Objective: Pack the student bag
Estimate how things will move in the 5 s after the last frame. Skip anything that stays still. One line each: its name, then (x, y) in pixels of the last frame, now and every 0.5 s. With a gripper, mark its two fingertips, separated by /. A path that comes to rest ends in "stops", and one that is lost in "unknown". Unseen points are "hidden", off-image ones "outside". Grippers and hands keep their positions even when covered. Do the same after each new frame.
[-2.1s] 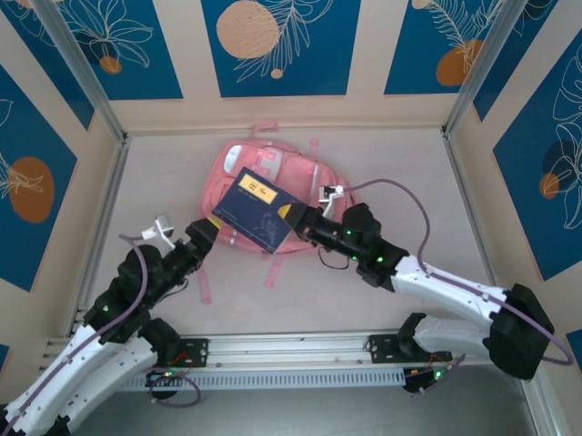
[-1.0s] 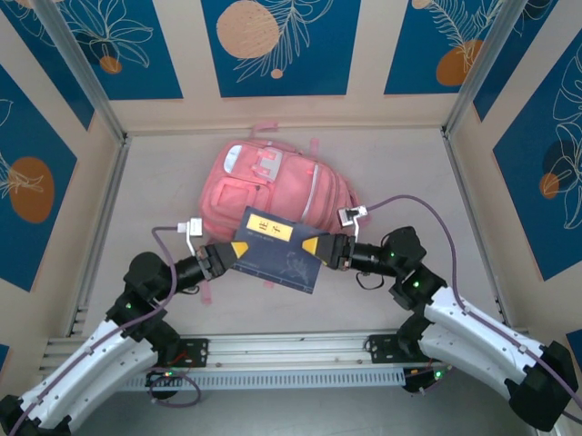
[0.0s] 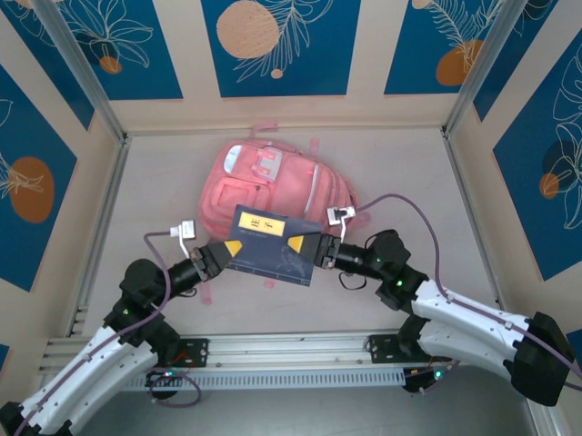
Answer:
dark blue book with yellow label: (275, 245) (272, 244) (306, 235) (347, 225) (385, 219) (384, 221) (377, 222) (343, 230) (318, 229) (300, 219) hidden
pink backpack: (276, 199) (276, 199) (276, 199) (276, 199) (276, 199) (276, 199) (276, 203) (276, 215) (276, 219) stops
robot's left gripper: (240, 242)/(240, 242) (237, 242)/(237, 242) (237, 247)/(242, 244) (267, 207)/(287, 206) (308, 183)/(324, 185) (319, 199)/(319, 199) (305, 186)/(305, 186) (276, 186)/(276, 186) (275, 186)/(275, 186) (278, 187)/(278, 187) (282, 187)/(282, 187)
robot's right gripper: (290, 241)/(290, 241) (292, 242)/(292, 243) (307, 239)/(308, 239) (365, 227)/(367, 228) (394, 222)/(397, 222) (393, 224)/(395, 224) (389, 224)/(392, 224) (359, 228)/(361, 229) (335, 231)/(336, 233) (321, 221)/(322, 222) (295, 215)/(296, 217)

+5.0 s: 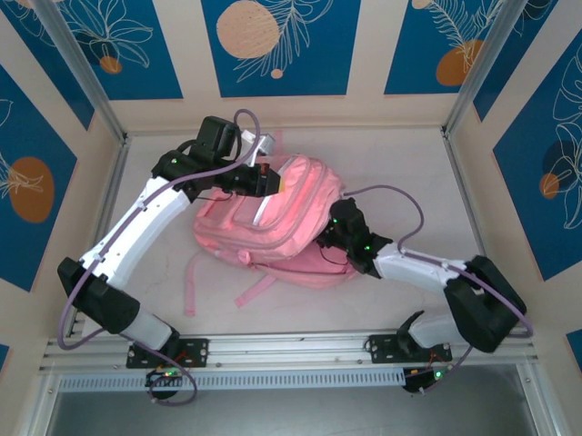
robot's left gripper: (282, 186)/(282, 186) (284, 184)/(284, 184) (282, 183)/(282, 183) (277, 185)/(277, 185) (276, 190)/(276, 190) (302, 216)/(302, 216) (298, 225)/(305, 224) (269, 217)/(283, 215) (211, 264)/(223, 250) (220, 257)/(227, 247) (226, 245)/(226, 245)
robot's right gripper: (293, 215)/(295, 217) (262, 211)/(267, 215) (276, 215)/(291, 224) (318, 224)/(329, 229) (334, 218)/(342, 221) (371, 245)/(381, 253) (367, 275)/(369, 277) (353, 238)/(355, 239) (351, 244)/(356, 249) (337, 247)/(342, 252) (316, 254)/(322, 257)

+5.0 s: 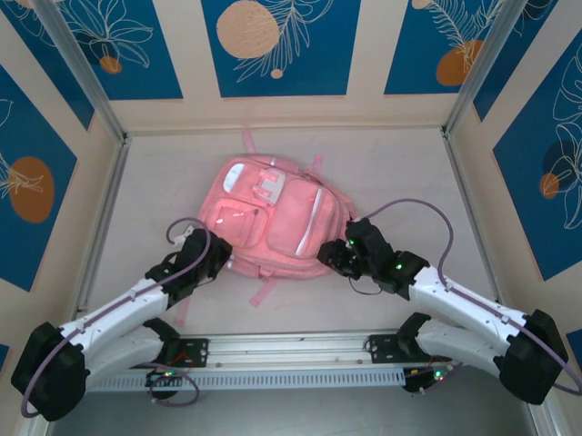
robot's left gripper: (226, 246)/(226, 245) (226, 242)/(226, 242) (231, 250)/(231, 250) (239, 257)/(239, 257) (243, 255)/(243, 255) (244, 254)/(244, 254) (242, 255)/(242, 255) stops
robot's right gripper: (319, 253)/(325, 257) (299, 285)/(302, 285) (308, 266)/(310, 267) (292, 286)/(302, 281) (286, 289)/(297, 284) (283, 276)/(283, 276) (295, 277)/(295, 277) (288, 280)/(297, 278) (279, 279)/(288, 275) (281, 274)/(281, 274) (285, 276)/(285, 276)

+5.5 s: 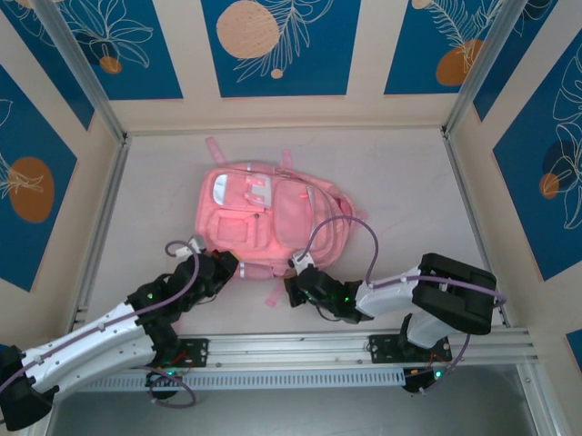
robot's left gripper: (236, 257)/(236, 257) (235, 258)/(235, 258) (236, 258)/(236, 258) (236, 257)/(236, 257) (236, 258)/(236, 258) (234, 258)/(234, 258) (233, 259)/(233, 259) (233, 259)/(233, 259) (235, 258)/(235, 258) (229, 249)/(229, 249) (213, 243)/(225, 236)
robot's right gripper: (287, 277)/(288, 277) (271, 288)/(282, 277) (271, 275)/(281, 267) (277, 267)/(278, 267) (284, 268)/(284, 268) (288, 268)/(288, 268) (294, 267)/(294, 267) (309, 263)/(309, 263) (311, 267)/(311, 267) (293, 283)/(293, 283) (262, 282)/(263, 282)

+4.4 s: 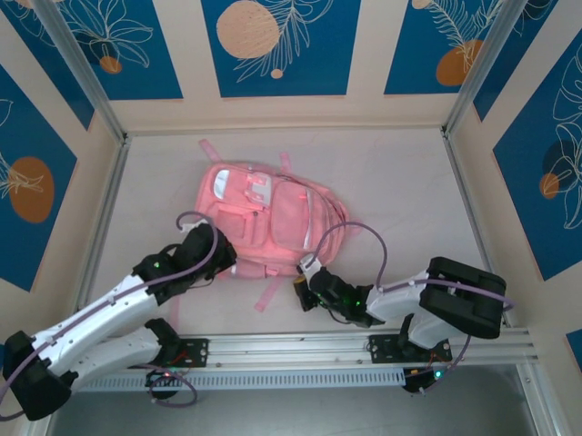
pink backpack: (269, 220) (266, 218) (263, 216) (260, 214) (260, 214) (260, 214) (260, 214) (260, 213) (259, 213) (254, 212) (246, 210)
robot's left gripper: (231, 250)/(231, 250) (214, 242)/(222, 237) (225, 262)/(237, 251) (227, 253)/(237, 244) (232, 244)/(232, 244) (229, 242)/(229, 242) (230, 242)/(230, 242) (228, 243)/(228, 243) (225, 244)/(225, 244) (214, 240)/(218, 237) (204, 242)/(216, 231)
robot's right gripper: (297, 281)/(297, 281) (266, 283)/(266, 283) (259, 283)/(260, 283) (259, 283)/(259, 283) (260, 283)/(260, 283) (263, 281)/(264, 281) (271, 279)/(271, 279) (284, 274)/(284, 274) (295, 271)/(295, 271) (282, 276)/(282, 276) (255, 280)/(255, 280)

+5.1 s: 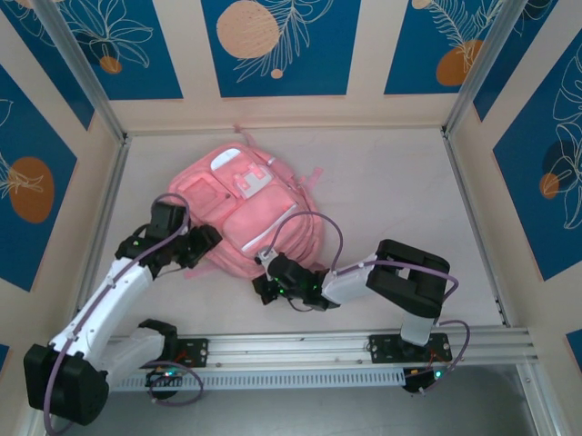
robot's left gripper: (206, 252)/(219, 240) (217, 266)/(229, 252) (232, 263)/(236, 259) (233, 258)/(233, 258) (232, 258)/(232, 258) (232, 258)/(232, 258) (233, 257)/(233, 257) (232, 256)/(232, 256) (213, 257)/(214, 257) (199, 267)/(213, 254) (210, 291)/(219, 282)
robot's right gripper: (255, 280)/(255, 280) (255, 279)/(255, 279) (255, 279)/(255, 279) (258, 279)/(258, 279) (261, 279)/(261, 279) (268, 277)/(268, 277) (279, 275)/(279, 275) (295, 270)/(295, 270) (266, 281)/(266, 281) (243, 286)/(243, 286) (243, 284)/(243, 284)

